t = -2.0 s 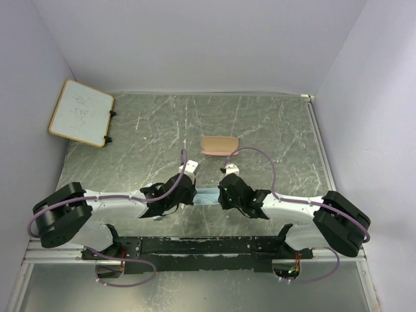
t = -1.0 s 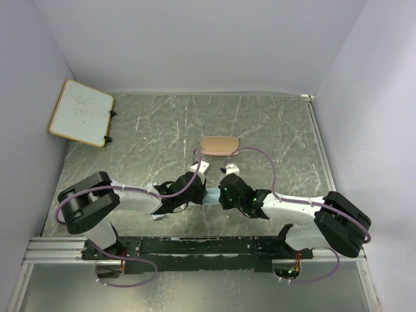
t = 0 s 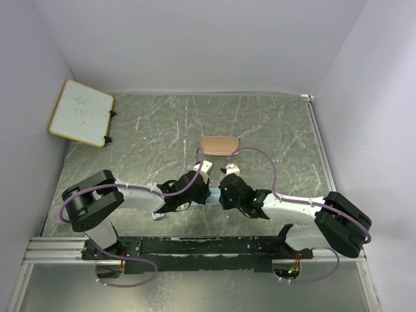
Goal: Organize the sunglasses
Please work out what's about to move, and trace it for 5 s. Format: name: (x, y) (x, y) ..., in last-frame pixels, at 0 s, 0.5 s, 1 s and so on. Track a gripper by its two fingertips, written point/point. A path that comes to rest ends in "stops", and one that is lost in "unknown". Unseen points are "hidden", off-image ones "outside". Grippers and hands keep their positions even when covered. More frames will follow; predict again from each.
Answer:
robot's left gripper: (210, 193)/(210, 193) (210, 195)/(210, 195) (210, 195)/(210, 195) (210, 195)/(210, 195) (210, 195)/(210, 195) (204, 196)/(204, 196) (200, 199)/(200, 199) (196, 201)/(196, 201) (194, 198)/(194, 198) (192, 195)/(192, 195) (192, 191)/(192, 191)
robot's right gripper: (220, 200)/(220, 200) (220, 200)/(221, 200) (221, 197)/(221, 197) (218, 195)/(218, 195) (216, 194)/(216, 194) (215, 194)/(215, 194) (215, 194)/(215, 194) (215, 194)/(215, 194) (216, 194)/(216, 194) (212, 193)/(212, 193) (208, 191)/(208, 191)

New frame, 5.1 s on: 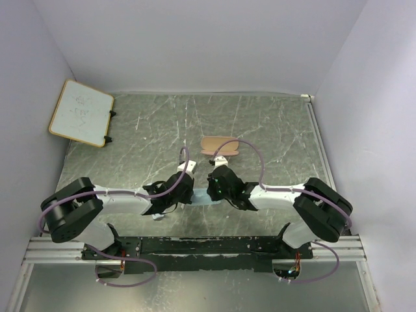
robot's right gripper: (208, 191)/(208, 191) (208, 194)/(209, 194) (210, 196)/(210, 196) (212, 197)/(212, 197) (213, 198)/(213, 198) (214, 199)/(214, 199) (209, 193)/(210, 193) (205, 190)/(205, 190) stops

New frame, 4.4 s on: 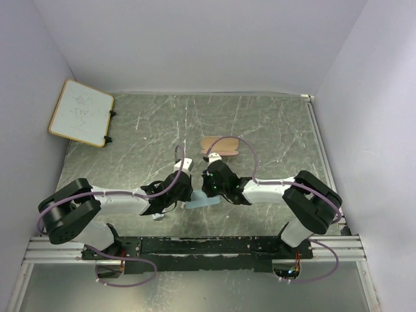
robot's left gripper: (191, 189)/(192, 189) (192, 190)/(193, 191) (194, 192)/(194, 192) (193, 192)/(194, 192) (193, 192)/(194, 192) (188, 190)/(191, 190) (180, 194)/(185, 195) (180, 198)/(185, 198) (182, 197)/(186, 197) (184, 199)/(189, 199) (185, 200)/(189, 199)
robot's right gripper: (202, 189)/(203, 189) (202, 189)/(202, 189) (202, 190)/(202, 189) (211, 189)/(211, 189) (219, 188)/(219, 188) (222, 186)/(222, 185) (219, 188)/(223, 187) stops

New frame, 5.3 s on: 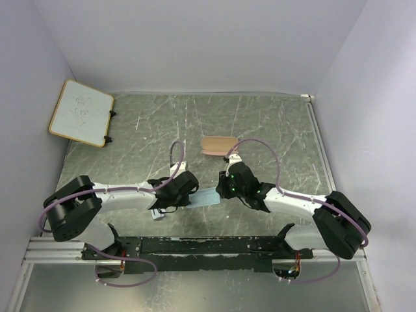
light blue cleaning cloth: (203, 198) (203, 198) (203, 198) (203, 198) (203, 198) (204, 198) (206, 196) (207, 194) (208, 190) (209, 184) (211, 176)
robot's left gripper: (185, 200)/(187, 200) (186, 199)/(187, 199) (186, 199)/(187, 199) (186, 199)/(187, 199) (187, 199)/(187, 199) (187, 199)/(187, 199) (190, 193)/(190, 193) (190, 192)/(190, 192) (192, 188)/(192, 188) (192, 181)/(192, 181) (194, 174)/(194, 174)
robot's right gripper: (217, 189)/(220, 188) (217, 193)/(220, 192) (216, 194)/(219, 194) (216, 195)/(218, 195) (217, 195)/(217, 195) (217, 196)/(217, 196) (218, 194)/(218, 194) (219, 192)/(219, 192) (220, 189)/(220, 189) (221, 183)/(221, 183) (221, 177)/(221, 177)

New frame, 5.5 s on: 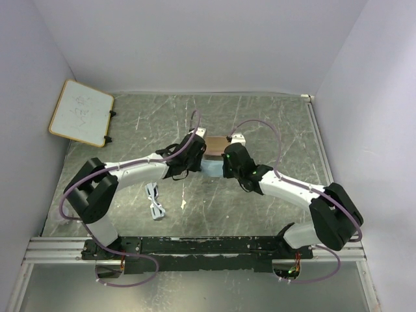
light blue cleaning cloth: (213, 168) (215, 162) (217, 156) (218, 151) stops
robot's left gripper: (198, 164)/(198, 164) (202, 157)/(202, 157) (205, 149)/(205, 149) (207, 149)/(207, 149) (207, 143)/(207, 143) (206, 145)/(206, 145) stops
robot's right gripper: (224, 167)/(224, 167) (226, 159)/(226, 159) (228, 154)/(228, 154) (230, 151)/(230, 151) (231, 147)/(231, 147) stops

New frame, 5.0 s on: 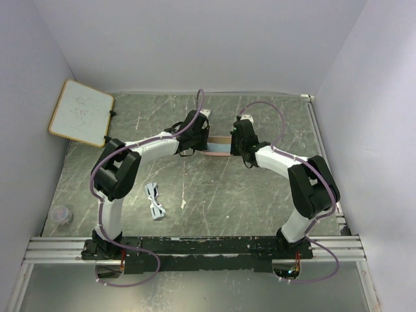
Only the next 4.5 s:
light blue cleaning cloth: (218, 148) (218, 150) (217, 152) (217, 155) stops
robot's left gripper: (206, 146)/(206, 146) (205, 149)/(205, 149) (205, 153)/(205, 153) (204, 159)/(204, 159) (205, 160)/(205, 160) stops
robot's right gripper: (233, 148)/(233, 148) (233, 150)/(233, 150) (232, 151)/(232, 151) (232, 156)/(232, 156) stops

